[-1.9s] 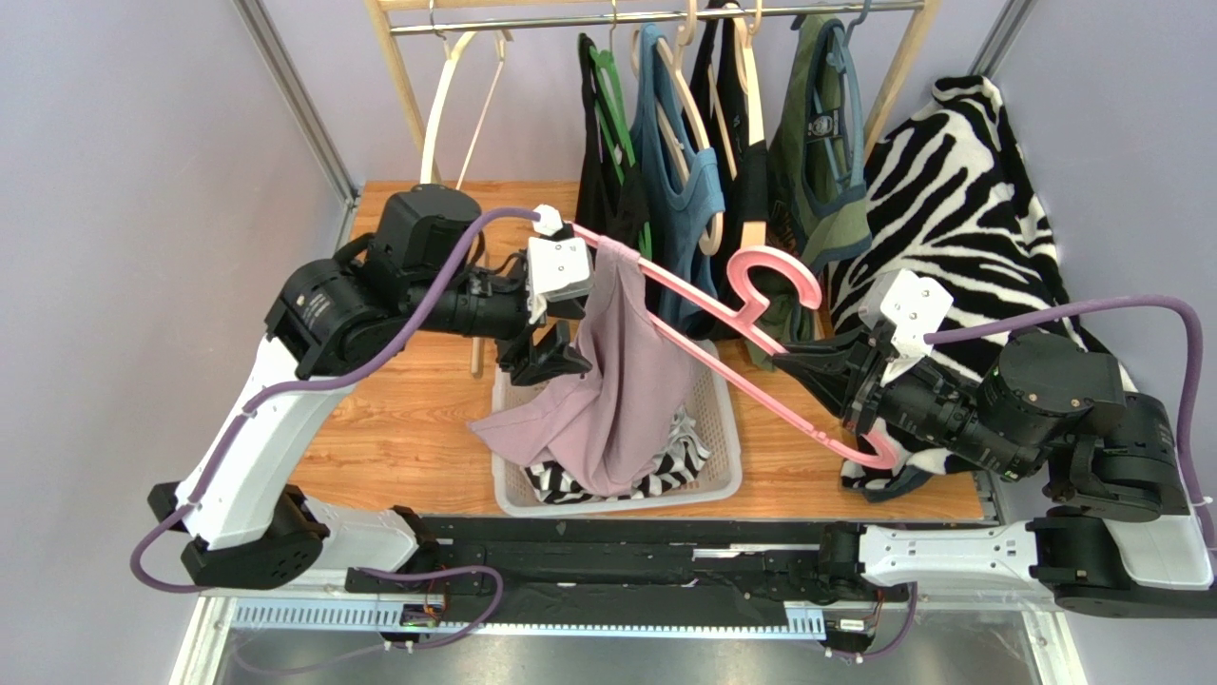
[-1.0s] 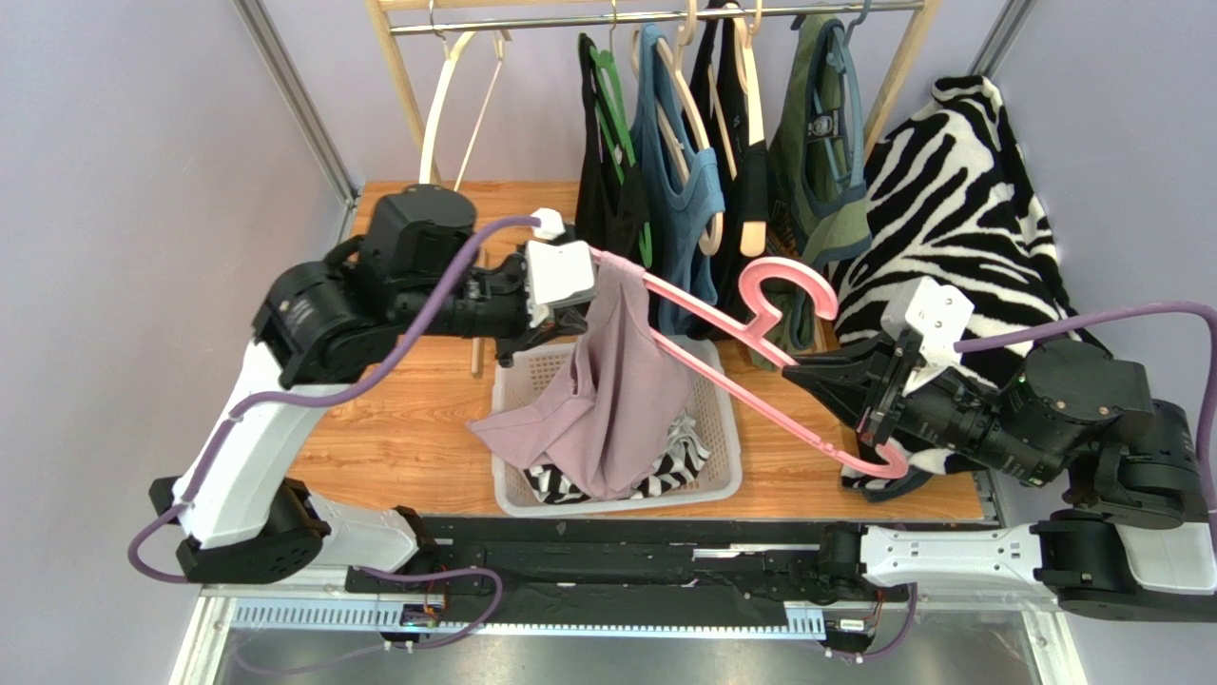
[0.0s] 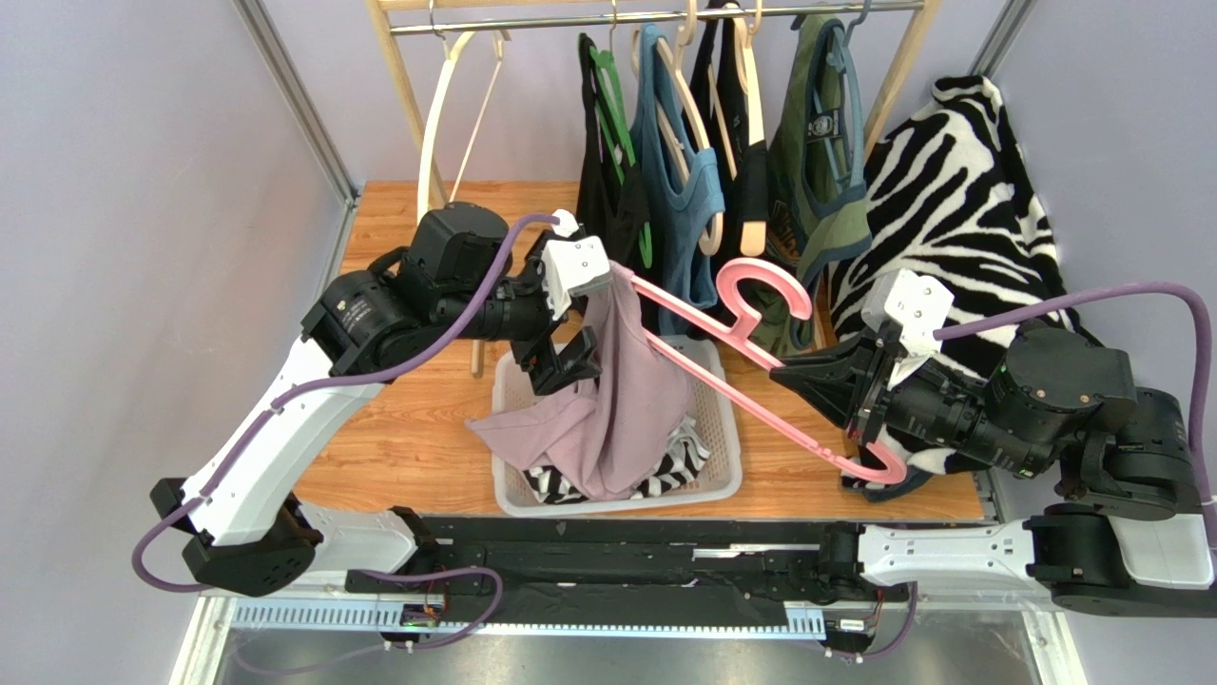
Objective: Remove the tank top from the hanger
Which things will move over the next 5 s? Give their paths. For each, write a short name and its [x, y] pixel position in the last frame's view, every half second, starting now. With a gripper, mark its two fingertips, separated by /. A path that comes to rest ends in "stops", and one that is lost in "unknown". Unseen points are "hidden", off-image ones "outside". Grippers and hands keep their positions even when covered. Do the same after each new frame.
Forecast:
pink plastic hanger: [738, 354] [741, 352] [777, 362] [820, 359] [834, 334] [841, 311] [793, 335] [711, 401] [673, 432] [664, 428] [662, 424]
mauve tank top: [603, 400] [601, 400] [592, 380] [554, 372] [604, 365] [625, 399] [617, 430] stops
robot's left gripper: [580, 307]/[603, 370] [606, 346]/[606, 346] [563, 333]/[563, 333] [512, 287]/[512, 287] [612, 251]/[612, 251] [617, 271]/[617, 271] [572, 320]/[583, 396] [501, 331]/[504, 427] [550, 389]/[536, 463] [549, 409]/[544, 443] [553, 389]/[549, 437]
robot's right gripper: [768, 371]/[768, 371] [770, 370]/[770, 370] [798, 370]/[798, 370] [842, 390]/[842, 390] [870, 347]/[870, 347] [891, 336]/[891, 336] [864, 337]/[864, 337] [735, 422]/[735, 422] [702, 437]/[702, 437] [696, 431]/[696, 431] [692, 430]/[692, 430]

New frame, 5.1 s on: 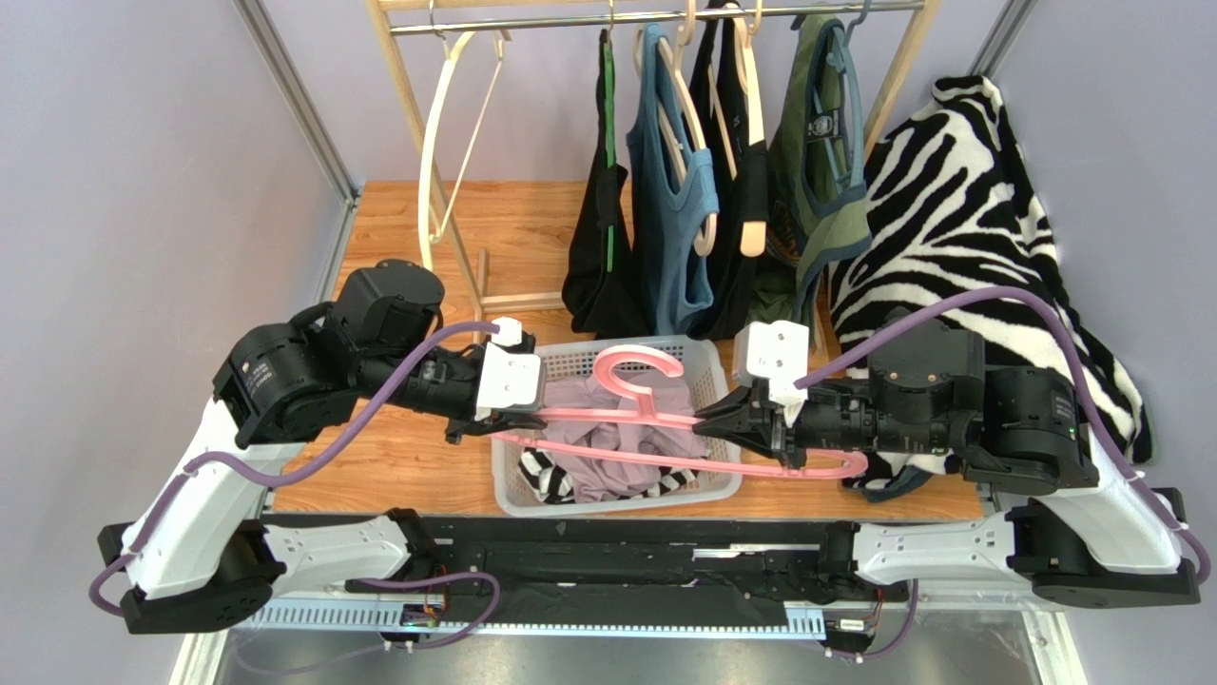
pink plastic hanger: [662, 422] [632, 381] [477, 285] [461, 255] [481, 182] [504, 131] [512, 108] stops
robot's left gripper: [549, 415]/[548, 426] [536, 390]/[536, 396] [354, 387]/[359, 393] [400, 337]/[404, 339] [427, 243]/[432, 245] [469, 190]/[473, 192] [474, 148]/[479, 149] [484, 161]/[488, 162] [473, 150]/[478, 151] [478, 153]/[482, 154] [484, 158]/[489, 159]
robot's right gripper: [694, 425]/[694, 425] [694, 391]/[697, 382] [821, 305]/[848, 273] [785, 291]/[811, 267] [779, 294]/[805, 272] [755, 303]/[781, 282] [737, 320]/[762, 300] [737, 321]/[762, 301] [680, 328]/[699, 311] [686, 332]/[701, 317] [689, 335]/[698, 325]

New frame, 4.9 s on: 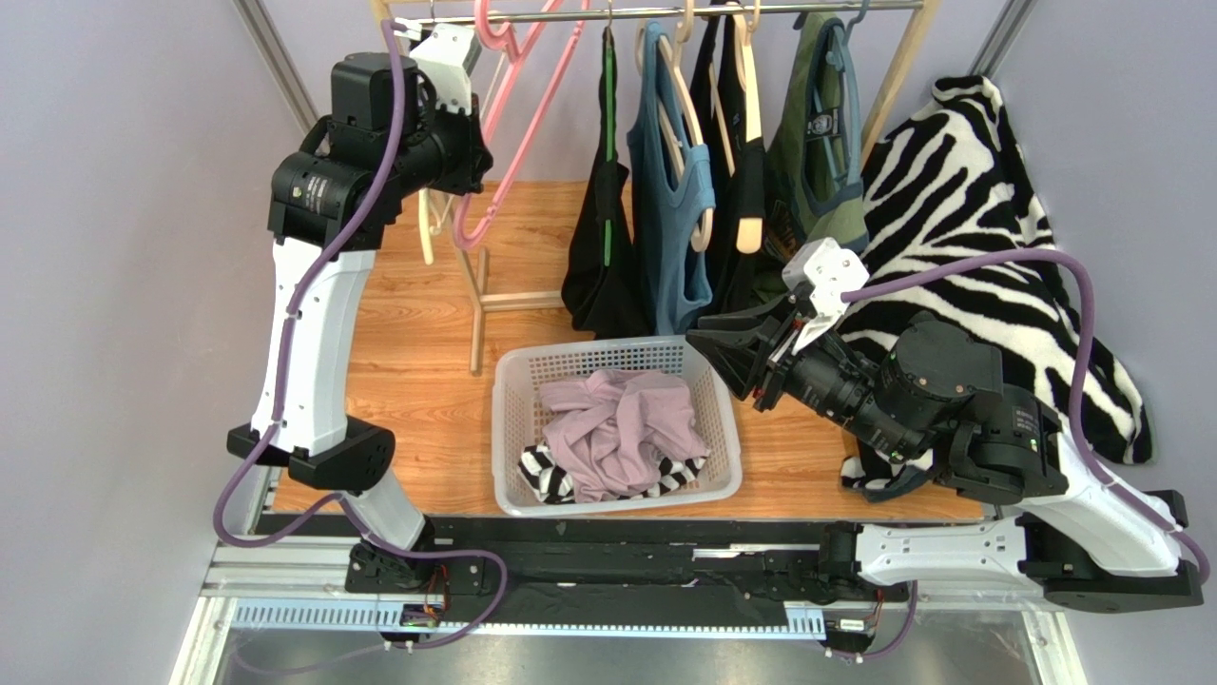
pink plastic hanger: [513, 101] [521, 101] [490, 113] [484, 168] [484, 225] [465, 248] [453, 233] [453, 193] [468, 169] [463, 155] [464, 125]
robot's left gripper: [483, 157]/[488, 158] [490, 159]/[494, 160] [459, 160]/[464, 161] [427, 240]/[432, 242] [415, 291]/[419, 294] [416, 302]/[420, 305] [385, 297]/[390, 301] [406, 239]/[411, 241] [440, 187]/[445, 189] [426, 190]/[431, 191] [429, 151]/[434, 152]
robot's right gripper: [687, 335]/[696, 325] [702, 336]/[709, 328] [692, 336]/[700, 328] [589, 275]/[604, 261] [559, 179]/[576, 169] [538, 157]/[552, 150] [541, 169]/[553, 164] [597, 180]/[623, 168] [613, 221]/[639, 208] [612, 234]/[637, 221] [610, 243]/[633, 231]

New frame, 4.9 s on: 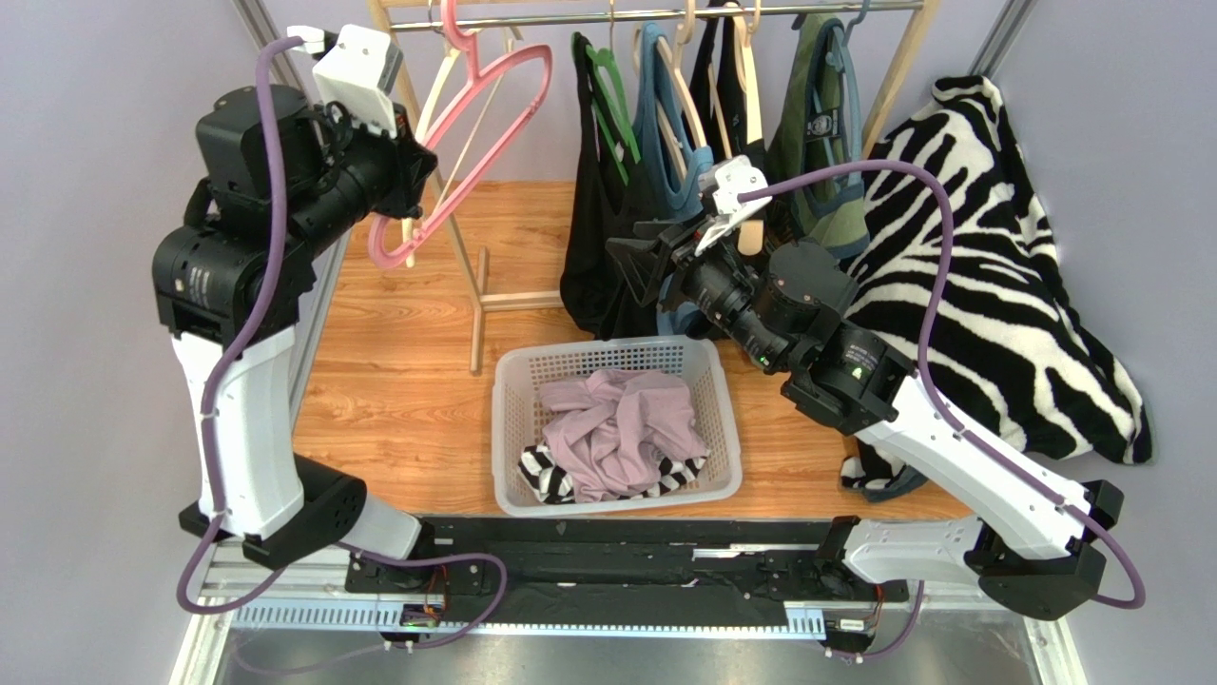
pink plastic hanger: [462, 126] [477, 118] [485, 114] [509, 103] [496, 110] [517, 110] [529, 113] [518, 117] [513, 113] [507, 111] [497, 114]
green hanger: [620, 133] [620, 133] [620, 133] [618, 135] [616, 135] [608, 129] [604, 117] [636, 107] [674, 109] [694, 127] [677, 181]
black tank top: [610, 213] [610, 213] [610, 213] [610, 213] [610, 213] [607, 212] [601, 209] [613, 209] [650, 209] [667, 226] [641, 280]
cream wooden hanger: [454, 126] [454, 126] [454, 126] [475, 111] [459, 122] [465, 123] [487, 117] [486, 115] [482, 119] [474, 124] [456, 129]
robot's left gripper: [427, 153]/[432, 155] [447, 138]/[452, 139] [454, 144]/[460, 145] [410, 175]/[479, 202] [380, 210]/[450, 251] [371, 226]/[442, 268] [371, 236]/[442, 277] stops
robot's right gripper: [610, 242]/[633, 230] [614, 249]/[636, 238] [617, 243]/[642, 231] [598, 155]/[647, 145] [592, 187]/[650, 179] [624, 185]/[625, 185] [622, 154]/[623, 154] [668, 165]/[669, 164] [743, 239]/[744, 239] [900, 214]/[901, 212] [864, 253]/[864, 251]

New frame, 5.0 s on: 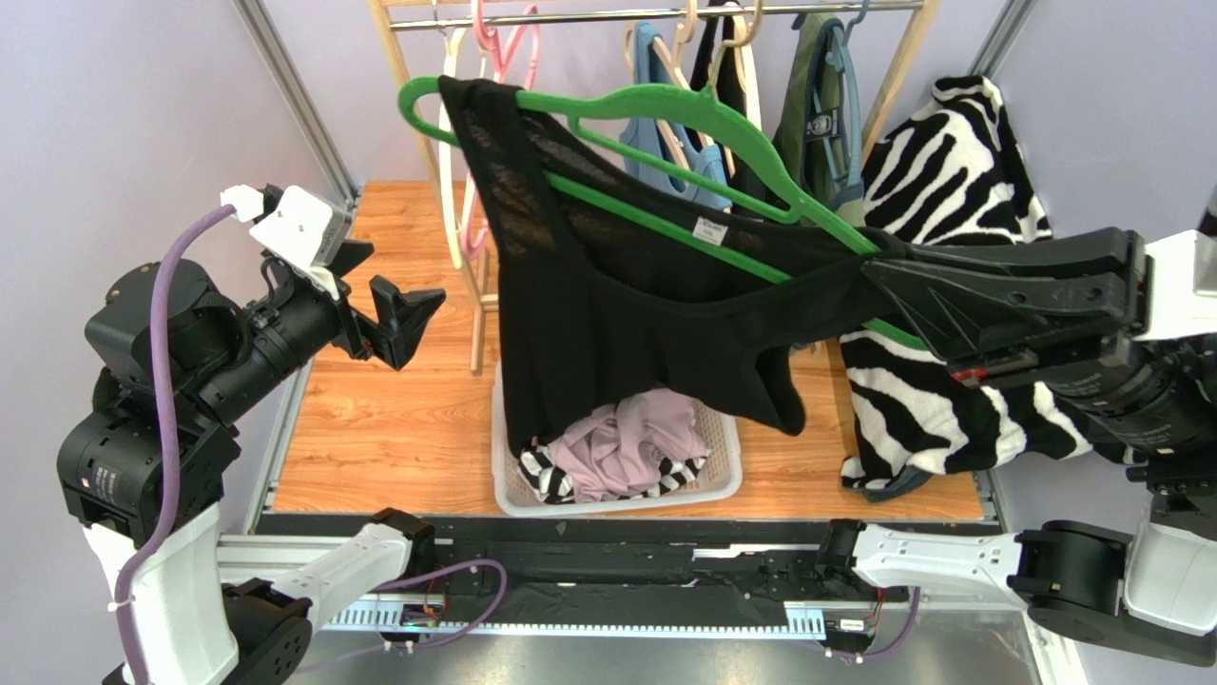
green hanger: [675, 186] [694, 171] [588, 317] [582, 376] [567, 391] [566, 383] [560, 351] [555, 335] [553, 338] [560, 351] [547, 358]
black tank top: [639, 285] [656, 295] [617, 416] [619, 440] [611, 449] [604, 444] [600, 423] [597, 405] [598, 403] [629, 402] [608, 419]
robot's left gripper: [375, 243]/[445, 286] [378, 246]/[446, 289] [403, 282]/[453, 361] [457, 313]/[476, 393] [495, 347]/[494, 411] [502, 385]/[502, 385] [493, 347]/[493, 347] [489, 340]/[489, 340] [483, 343]/[483, 343] [487, 353]/[487, 353] [482, 365]/[482, 365]
robot's right gripper: [868, 256]/[869, 255] [935, 269]/[935, 267] [697, 333]/[697, 332] [714, 389]/[714, 388] [683, 395]/[683, 394] [676, 391]/[676, 388] [729, 329]/[763, 293] [639, 352]/[662, 330] [676, 339]/[677, 339] [762, 319]/[762, 319] [759, 303]/[777, 287]

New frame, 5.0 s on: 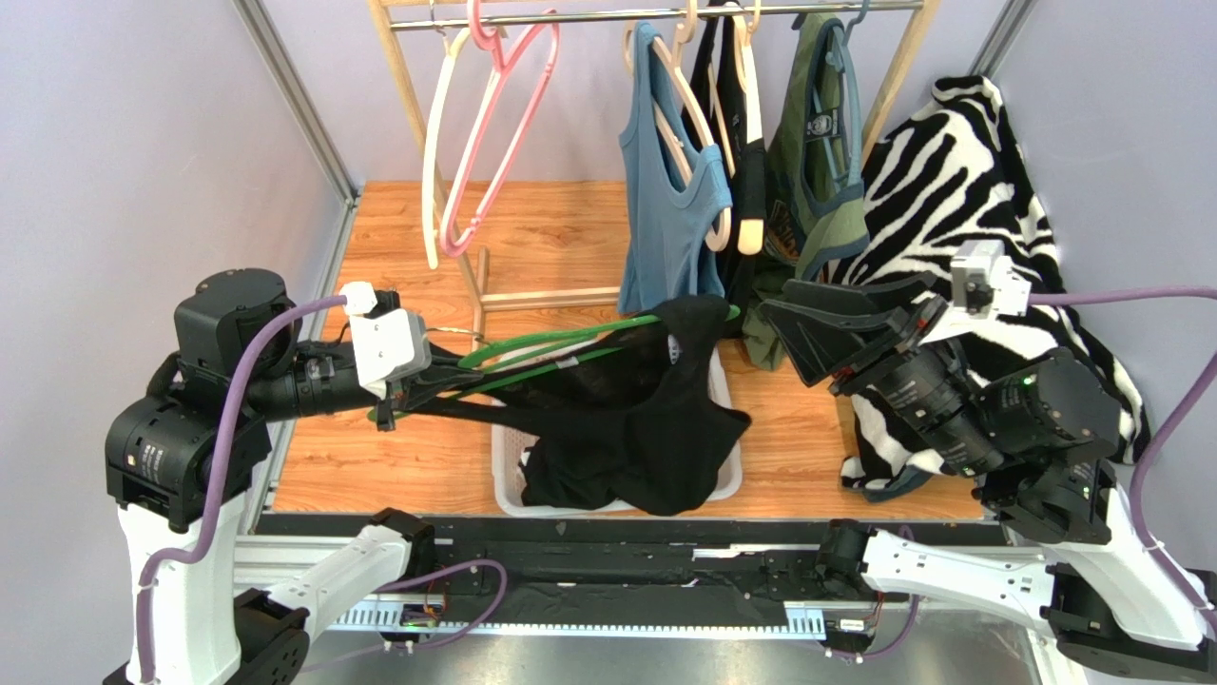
green hanger: [548, 358] [538, 365] [532, 367] [532, 367] [534, 367] [542, 366] [546, 353] [568, 345] [577, 364] [582, 378] [634, 344]
black tank top: [608, 419] [597, 422] [597, 422] [597, 422] [600, 418] [610, 409] [599, 417] [588, 432] [586, 442] [586, 445] [589, 423]
robot's left gripper: [482, 365]/[482, 365] [479, 370]/[479, 370] [477, 372]/[477, 372] [478, 370]/[478, 370] [477, 370]/[477, 370] [478, 373]/[478, 373] [468, 380]/[468, 380] [518, 331]/[518, 331] [530, 367]/[530, 367] [532, 378]/[532, 378] [491, 286]/[515, 362]
robot's right gripper: [759, 303]/[777, 287] [674, 335]/[697, 312] [692, 372]/[722, 338] [665, 378]/[695, 352] [688, 353]/[688, 353] [755, 299]/[755, 299] [746, 315]/[747, 315] [744, 365]/[788, 313] [648, 377]/[675, 316] [643, 387]/[652, 361] [680, 366]/[680, 366]

